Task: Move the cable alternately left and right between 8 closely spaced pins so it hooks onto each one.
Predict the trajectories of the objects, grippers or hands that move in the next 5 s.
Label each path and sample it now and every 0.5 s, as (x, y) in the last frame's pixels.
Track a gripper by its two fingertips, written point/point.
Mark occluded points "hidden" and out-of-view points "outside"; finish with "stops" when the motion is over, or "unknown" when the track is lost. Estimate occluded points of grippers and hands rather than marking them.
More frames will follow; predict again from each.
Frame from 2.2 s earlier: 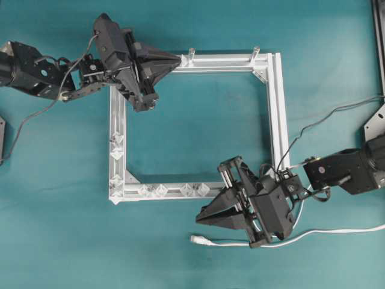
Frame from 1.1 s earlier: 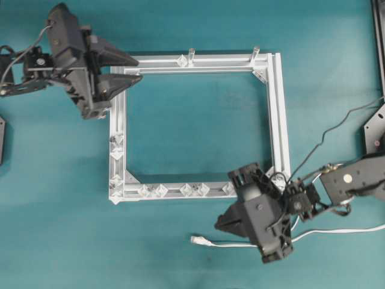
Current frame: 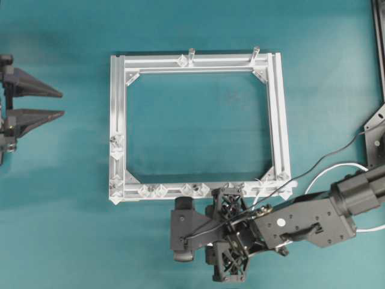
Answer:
white cable: (303, 216) (303, 216) (303, 216) (303, 216) (303, 216) (303, 217) (305, 220) (310, 223) (314, 225) (314, 224) (314, 220)
robot's left gripper: (59, 87)/(62, 116) (50, 91)/(53, 120) (50, 93)/(53, 122) stops
robot's right gripper: (204, 253)/(206, 228) (196, 256)/(199, 231) (195, 255)/(198, 231) (196, 248)/(198, 236) (195, 247)/(197, 237) (200, 243)/(202, 233) (208, 243)/(211, 233) (231, 236)/(238, 228) (260, 223)/(268, 219) (263, 211)/(272, 210) (253, 193)/(263, 192)

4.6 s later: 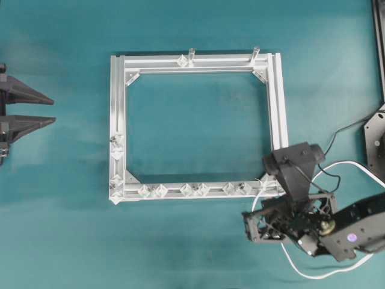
white cable: (314, 223) (313, 219) (313, 218) (313, 218) (312, 215) (312, 211) (310, 207) (308, 205) (306, 205) stops
robot's right gripper: (264, 204)/(273, 202) (253, 189)/(263, 188) (255, 182)/(264, 182) (254, 181)/(264, 180) (251, 167)/(261, 166) (257, 144)/(267, 144) (249, 137)/(258, 137) (215, 138)/(224, 137) (208, 145)/(217, 144) (207, 176)/(217, 175) (209, 182)/(219, 182)

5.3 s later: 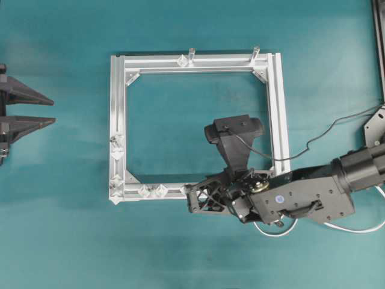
white cable: (304, 204) (304, 204) (297, 203) (294, 202) (290, 201) (289, 201) (291, 201) (292, 200) (292, 200) (292, 200) (286, 197)
robot's right gripper: (209, 183)/(218, 183) (209, 184)/(218, 183) (210, 209)/(219, 209) (207, 222)/(217, 221) (177, 226)/(187, 224) (169, 218)/(179, 216) (165, 192)/(175, 190) (163, 183)/(173, 181) (162, 183)/(172, 181) (161, 169)/(171, 168) (159, 146)/(169, 145)

